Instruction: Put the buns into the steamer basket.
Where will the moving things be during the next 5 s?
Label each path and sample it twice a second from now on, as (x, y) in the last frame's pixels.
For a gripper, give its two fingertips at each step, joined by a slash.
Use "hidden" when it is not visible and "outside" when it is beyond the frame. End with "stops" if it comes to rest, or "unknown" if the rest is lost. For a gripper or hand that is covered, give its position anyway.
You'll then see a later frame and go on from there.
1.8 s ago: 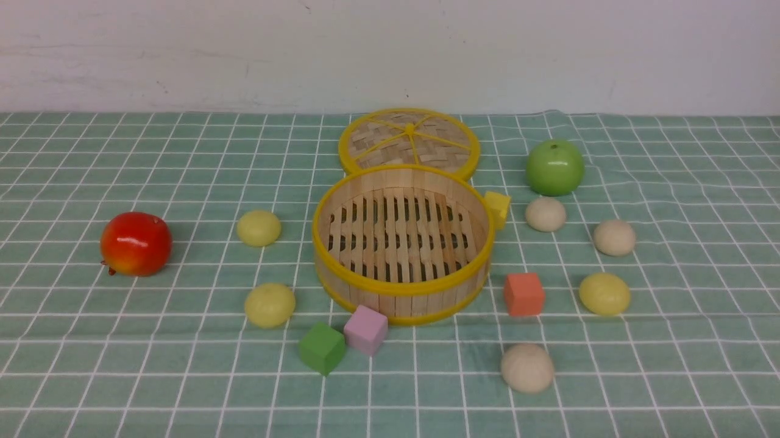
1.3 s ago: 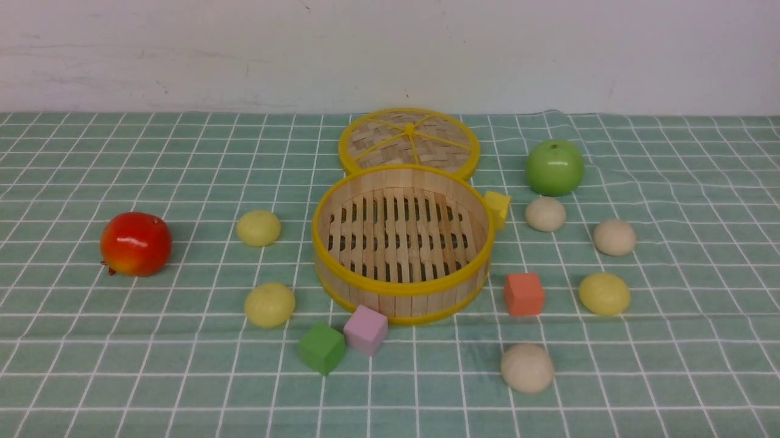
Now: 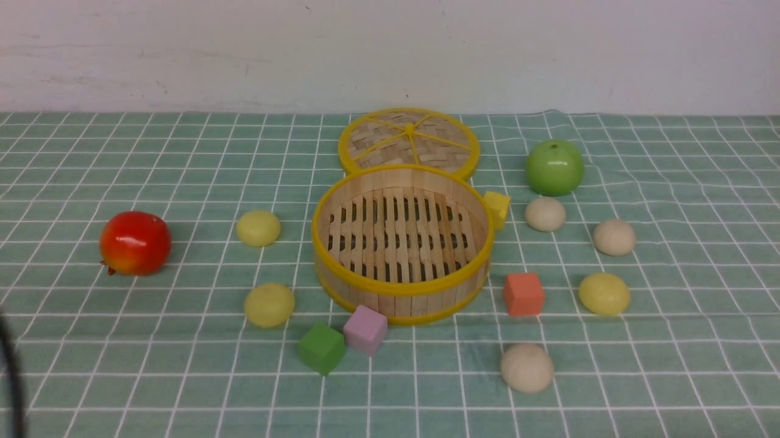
yellow bun: (269, 305) (269, 305) (269, 305) (269, 305) (269, 306) (268, 309) (321, 193) (361, 253) (367, 251) stops
robot's left gripper: outside (122, 330)/(135, 326) (213, 280)/(230, 281) (260, 274)/(281, 279) (259, 289)/(280, 294) (269, 293)/(269, 293) (322, 174)/(322, 174) (361, 237)/(362, 237) (344, 223)/(368, 223) (252, 176)/(278, 177) (249, 187)/(270, 189)

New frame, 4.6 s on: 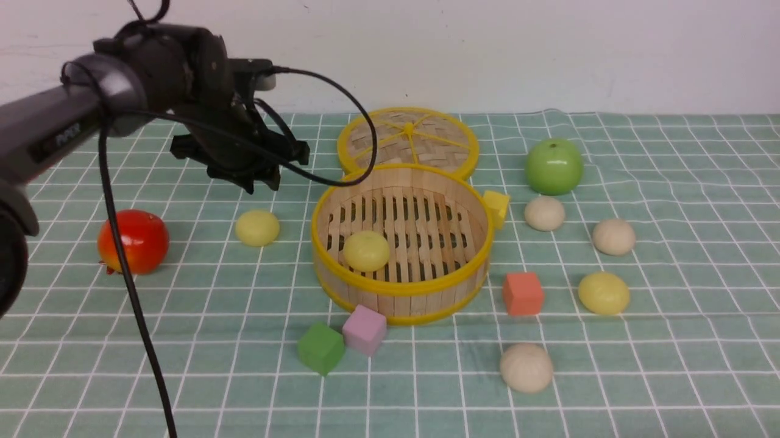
yellow bun: (258, 227) (258, 227) (258, 227) (258, 230) (256, 230) (297, 183) (361, 211) stops
robot's left gripper: (253, 181)/(276, 182) (246, 200)/(266, 201) (244, 208)/(265, 209) (248, 218)/(264, 218) (254, 215)/(254, 215) (301, 168)/(301, 168) (363, 196)/(363, 196) (324, 172)/(355, 175) (163, 17)/(181, 17) outside outside

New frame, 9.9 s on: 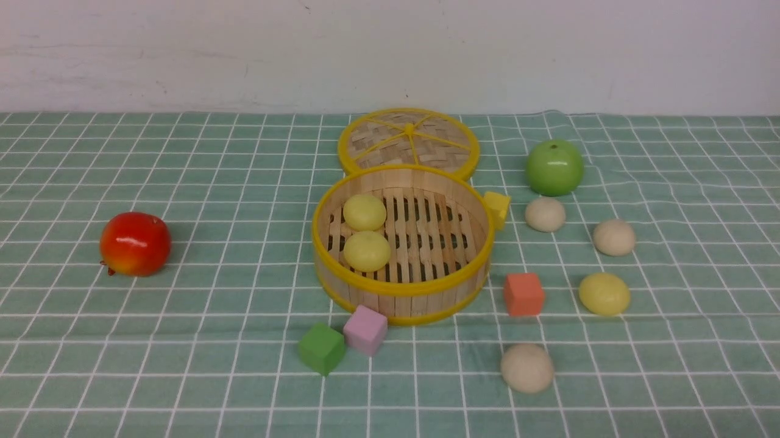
white bun: (528, 367) (528, 367) (528, 367) (528, 367) (528, 367) (528, 367) (518, 336) (505, 297) (448, 255) (409, 253) (418, 259)
robot's right gripper: outside outside (721, 267)/(747, 274) (704, 255)/(735, 255) (532, 330)/(554, 327) (520, 355)/(544, 344) (515, 360)/(533, 351) (521, 344)/(523, 343) (438, 195)/(440, 194) (410, 241)/(412, 241) (414, 248)/(424, 244)

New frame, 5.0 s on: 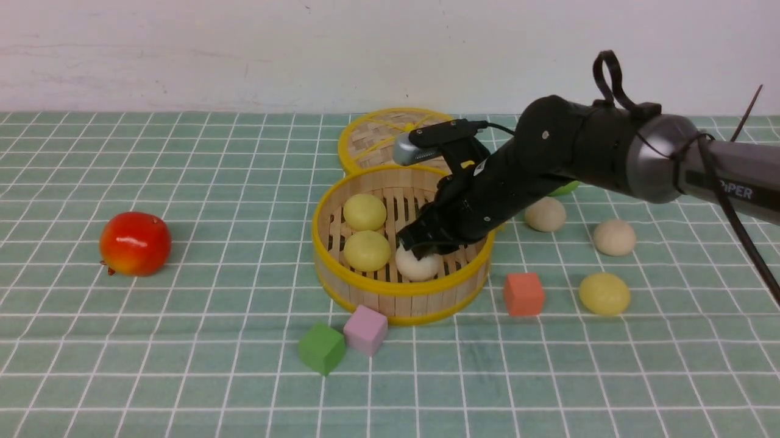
yellow bun: (604, 293) (604, 293) (604, 293) (604, 293) (603, 294) (497, 215) (453, 229) (450, 242) (455, 244) (461, 244) (462, 245)
robot's right gripper: (414, 248)/(424, 244) (459, 202)/(485, 194) (581, 246)/(605, 242) (599, 278)/(624, 274) (603, 285)/(607, 285) (515, 179)/(516, 179) (450, 218)/(451, 218) (454, 236)/(457, 235) (463, 200)/(488, 196) (600, 195)/(630, 193) (610, 220)/(639, 221)

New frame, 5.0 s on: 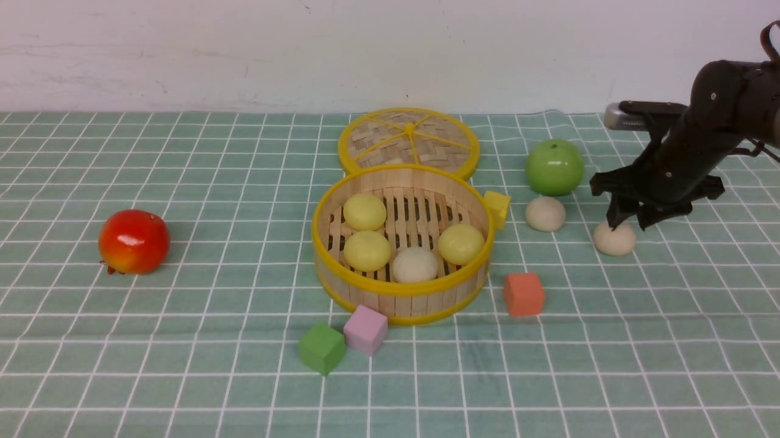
white bun: (614, 237) (615, 238) (580, 191) (474, 212) (411, 225) stops
white bun: (545, 214) (545, 214) (545, 214) (545, 214) (545, 214) (545, 214) (545, 214) (545, 214) (545, 215) (523, 200) (468, 161)
robot's right gripper: (610, 220)/(639, 221) (615, 230)/(621, 230) (582, 178)/(584, 178) (422, 175)/(424, 175) (412, 214)/(414, 214) (408, 198)/(431, 193) (532, 174)/(557, 170) (548, 187)/(572, 186) (537, 200)/(560, 201) (547, 199)/(549, 200) (473, 141)/(475, 141)

